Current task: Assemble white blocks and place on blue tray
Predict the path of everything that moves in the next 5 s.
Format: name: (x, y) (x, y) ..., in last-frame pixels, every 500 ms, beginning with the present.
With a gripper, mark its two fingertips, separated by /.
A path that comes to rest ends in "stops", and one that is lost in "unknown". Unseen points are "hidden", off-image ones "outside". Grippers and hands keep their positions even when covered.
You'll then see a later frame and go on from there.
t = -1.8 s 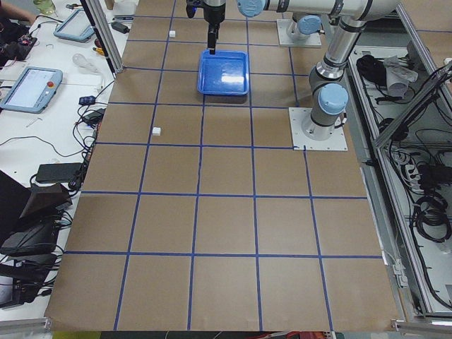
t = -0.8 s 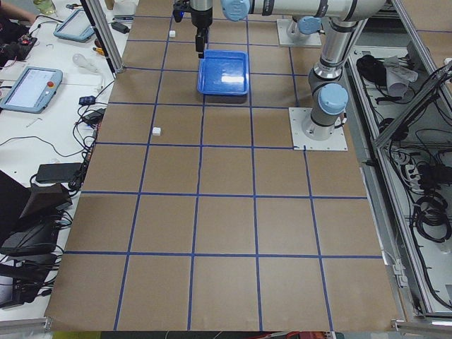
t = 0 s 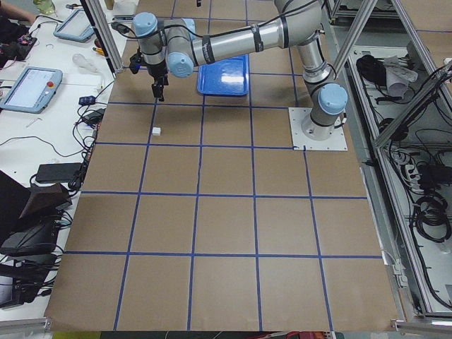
small white block: (156, 131) (156, 131) (156, 131) (157, 129) (157, 127) (166, 116) (184, 93) (200, 74) (213, 69) (220, 70) (222, 72)
left gripper: (160, 101)/(162, 93) (155, 118)/(157, 109) (150, 135)/(153, 126) (152, 133)/(154, 125) (154, 130)/(155, 124) (163, 119)/(164, 113) (181, 96)/(182, 91) (198, 77)/(198, 72) (211, 72)/(211, 67) (219, 73)/(219, 68) (220, 75)/(221, 70)
right gripper: (198, 6)/(200, 6) (182, 15)/(191, 16) (166, 23)/(182, 26) (165, 26)/(181, 28) (165, 29)/(180, 31) (165, 31)/(179, 32) (167, 32)/(178, 33) (168, 32)/(177, 33) (169, 31)/(177, 32) (173, 25)/(180, 25) (193, 26)/(200, 27)

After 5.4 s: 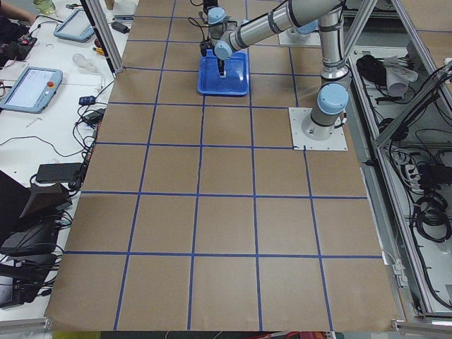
right gripper: (209, 28)/(216, 28) (213, 36)/(220, 37) (217, 44)/(224, 45) (220, 51)/(227, 51) (220, 55)/(227, 55) (220, 59)/(227, 59) (220, 62)/(227, 63) (220, 64)/(227, 64) stops

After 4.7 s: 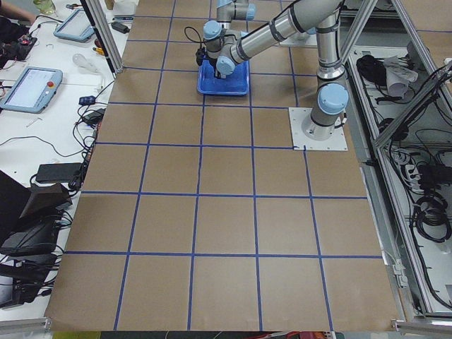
left gripper: (218, 78)/(219, 72) (218, 78)/(219, 72) (219, 78)/(220, 72) (220, 78)/(220, 72) (221, 78)/(221, 72) (221, 78)/(222, 72) (219, 78)/(220, 70) (211, 75)/(212, 68) (203, 73)/(204, 65) (205, 65)/(206, 59) (206, 59)/(207, 53)
right gripper: (220, 68)/(227, 69) (218, 62)/(227, 62) (216, 50)/(224, 50) (215, 37)/(221, 36) (214, 23)/(218, 21) (213, 11)/(215, 8) outside outside outside outside outside

